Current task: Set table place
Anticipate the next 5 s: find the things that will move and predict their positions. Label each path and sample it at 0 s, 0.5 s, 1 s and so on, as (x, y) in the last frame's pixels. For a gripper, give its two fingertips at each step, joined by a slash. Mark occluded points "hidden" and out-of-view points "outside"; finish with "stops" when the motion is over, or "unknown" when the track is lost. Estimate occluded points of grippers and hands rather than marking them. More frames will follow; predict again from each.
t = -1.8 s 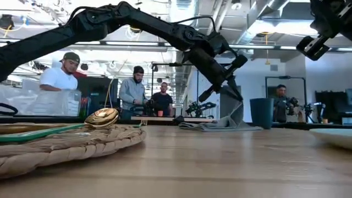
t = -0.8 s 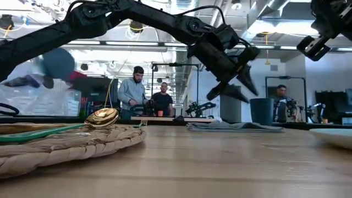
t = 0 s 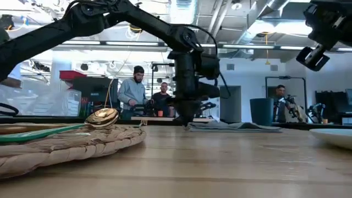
grey cloth napkin: (233, 127) (184, 125) stops
left gripper: (184, 127)/(188, 124) (149, 123)/(153, 122) (165, 119)/(170, 119) (181, 116)/(186, 116) (187, 115)/(194, 114) (182, 118)/(189, 115) (180, 121)/(185, 117) (184, 120)/(187, 120) (196, 113)/(202, 114) (192, 108)/(198, 106) (172, 105)/(177, 104)
right gripper: (306, 20)/(316, 16) (306, 19)/(316, 15) (310, 15)/(320, 12) (313, 12)/(323, 9) (316, 10)/(326, 7) (316, 10)/(326, 7) (315, 10)/(325, 7) stops

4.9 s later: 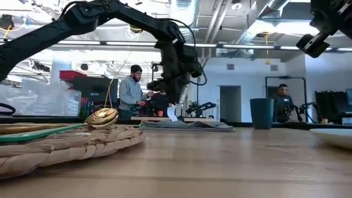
grey cloth napkin: (186, 125) (186, 125) (186, 125) (186, 125) (186, 125) (186, 125) (186, 125) (186, 125) (187, 125) (194, 125) (195, 126)
left gripper: (172, 105)/(177, 103) (171, 106)/(178, 107) (170, 108)/(179, 110) (170, 109)/(182, 113) (172, 109)/(186, 115) (172, 109)/(186, 115) (172, 109)/(187, 115) (169, 111)/(183, 118) (180, 117)/(193, 118) (190, 115)/(200, 116) (195, 120)/(204, 118)
right gripper: (313, 12)/(323, 9) (314, 12)/(324, 9) (315, 12)/(325, 9) (316, 12)/(326, 9) (315, 13)/(325, 10) (315, 19)/(325, 15) (315, 19)/(325, 15) (315, 19)/(325, 16) (315, 19)/(325, 16) (315, 19)/(325, 16) (313, 26)/(321, 20)

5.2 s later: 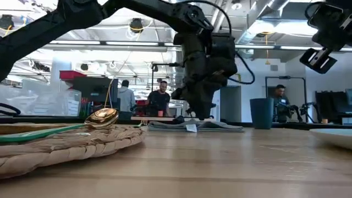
left gripper: (201, 120)/(207, 118) (200, 102)/(203, 100) (189, 113)/(193, 112) (188, 118)/(191, 118) (193, 113)/(196, 112) (174, 108)/(177, 107) (151, 112)/(154, 111) (186, 106)/(190, 105) (217, 103)/(221, 103) (189, 108)/(198, 109) (169, 115)/(179, 114)
right gripper: (312, 29)/(319, 22) (312, 29)/(319, 22) (312, 29)/(318, 22) (311, 28)/(317, 21) (310, 26)/(317, 19) (308, 25)/(314, 17) (298, 24)/(304, 12) (284, 31)/(290, 17) (289, 30)/(294, 15) (303, 28)/(305, 16) (310, 29)/(306, 21)

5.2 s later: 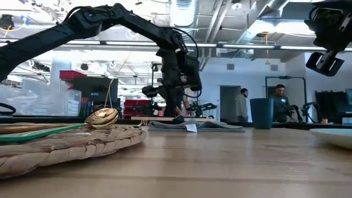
grey cloth napkin: (195, 126) (195, 126) (195, 126) (194, 127) (173, 126) (158, 125) stops
left gripper: (171, 117)/(178, 115) (200, 119)/(203, 118) (176, 115)/(179, 114) (173, 124)/(178, 123) (151, 123)/(157, 121) (145, 116)/(153, 116) (159, 117)/(163, 115) (154, 119)/(160, 120) (177, 115)/(182, 114) (199, 87)/(203, 85) (171, 96)/(174, 96)
right gripper: (310, 30)/(305, 22) (313, 30)/(312, 21) (327, 26)/(325, 19) (327, 26)/(325, 19) (326, 28)/(323, 20) stops

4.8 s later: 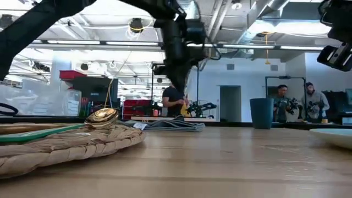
round woven placemat: (47, 144) (47, 144) (47, 144) (47, 144) (49, 145) (51, 146) (84, 148) (102, 137) (104, 138) (116, 138) (128, 138)
gold spoon with green handle: (63, 128) (63, 128) (63, 128) (63, 128) (64, 128) (64, 129) (132, 130) (174, 125) (177, 125) (193, 125) (208, 124)
all-gold spoon: (59, 126) (59, 126) (59, 126) (59, 126) (60, 126) (61, 127) (120, 127) (162, 125) (165, 125) (180, 125) (196, 125)
left gripper: (180, 95)/(183, 94) (158, 98)/(160, 98) (132, 93)/(134, 92) (88, 95)/(92, 93) (65, 110)/(71, 109) (42, 125)/(49, 125) (116, 125)/(124, 124) (145, 115)/(152, 114) (118, 111)/(122, 109) (132, 115)/(136, 114) (145, 120)/(150, 119)
right gripper: (325, 26)/(322, 19) (327, 32)/(322, 24) (327, 33)/(322, 25) (331, 34)/(326, 26) (333, 34)/(327, 26) (335, 33)/(329, 25) stops

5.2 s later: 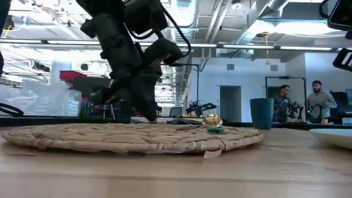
grey cloth napkin: (166, 123) (166, 123) (166, 123) (166, 123) (166, 123) (166, 123) (166, 123) (166, 122) (165, 122) (138, 117) (93, 117)
round woven placemat: (133, 138) (141, 139) (150, 139) (158, 140) (162, 140) (166, 140) (169, 140) stops
gold spoon with green handle: (214, 124) (220, 125) (227, 125) (232, 126) (234, 126) (236, 126) stops
all-gold spoon: (202, 125) (208, 125) (214, 125) (219, 125) (220, 125) stops
left gripper: (151, 122)/(156, 120) (144, 125)/(150, 125) (137, 129)/(144, 129) (132, 131)/(140, 131) (138, 126)/(144, 125) (143, 120)/(148, 120) (148, 116)/(151, 116) (146, 118)/(149, 117) (144, 119)/(147, 118) (123, 105)/(126, 105) (76, 105)/(79, 104)
right gripper: (337, 31)/(330, 23) (337, 30)/(330, 22) (337, 29)/(331, 22) (336, 29)/(330, 21) (328, 30)/(322, 23) (320, 32)/(315, 24) (313, 33)/(309, 25) stops

